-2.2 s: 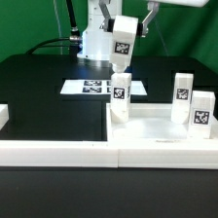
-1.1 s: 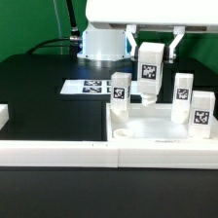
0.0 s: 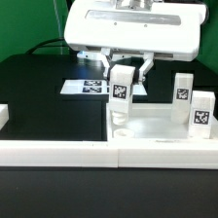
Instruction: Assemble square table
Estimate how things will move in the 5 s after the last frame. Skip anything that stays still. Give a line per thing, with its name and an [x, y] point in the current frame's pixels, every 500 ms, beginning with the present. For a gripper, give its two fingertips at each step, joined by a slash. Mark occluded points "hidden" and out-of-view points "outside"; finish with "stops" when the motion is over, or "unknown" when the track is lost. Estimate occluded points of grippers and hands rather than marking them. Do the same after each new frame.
white tagged table leg: [121, 92] [128, 99] [126, 105] [125, 110] [122, 110] [119, 110] stops
gripper: [115, 80]/[134, 82] [121, 86]/[141, 88] [119, 90]/[139, 93] [119, 97]/[138, 100] [110, 96]/[146, 101] [106, 95]/[150, 102] [90, 85]/[134, 92] [84, 69]/[129, 73] [87, 71]/[132, 75] [100, 82]/[145, 85] [101, 94]/[144, 99]

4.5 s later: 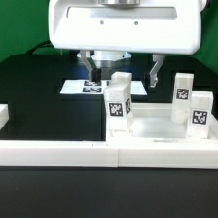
white tagged table leg: [119, 109] [120, 109] [122, 109] [123, 110] [124, 111] stops
gripper: [100, 82]/[145, 85] [101, 94]/[144, 99] [111, 95]/[136, 99] [116, 95]/[131, 99] [120, 97]/[123, 100] [120, 96]/[124, 103] [112, 95]/[141, 103] [104, 94]/[144, 97] [99, 97]/[144, 97] [105, 97]/[134, 98] [114, 96]/[132, 98]

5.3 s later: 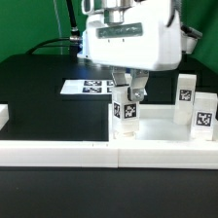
gripper: [123, 97]/[134, 99] [125, 97]/[127, 100] [119, 99]/[144, 103] [110, 100]/[146, 102] [99, 109]/[144, 107] [111, 108]/[130, 109] [120, 108]/[129, 113] [124, 107]/[122, 114] [118, 101]/[140, 110] [110, 101]/[146, 107] [102, 107]/[140, 108]

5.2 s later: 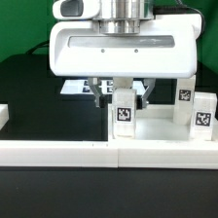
gripper: [109, 107]/[135, 108] [118, 107]/[132, 111] [123, 107]/[121, 112] [127, 106]/[119, 112] [127, 102]/[147, 111] [111, 105]/[150, 112] [121, 107]/[141, 112] [125, 107]/[135, 112] [134, 109]/[130, 113] [135, 109]/[129, 113] [124, 107]/[139, 114]

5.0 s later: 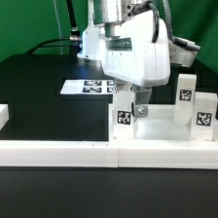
gripper: [124, 107]/[139, 114] [113, 106]/[149, 112] [112, 106]/[149, 110] [115, 106]/[128, 110] [122, 104]/[121, 109] [125, 104]/[118, 110] [129, 103]/[140, 113] [117, 104]/[148, 112] [112, 105]/[148, 111] [114, 105]/[132, 110] [113, 104]/[132, 109]

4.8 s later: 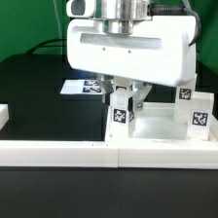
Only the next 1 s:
gripper: [113, 105]/[131, 109] [113, 79]/[147, 84] [95, 53]/[133, 53]

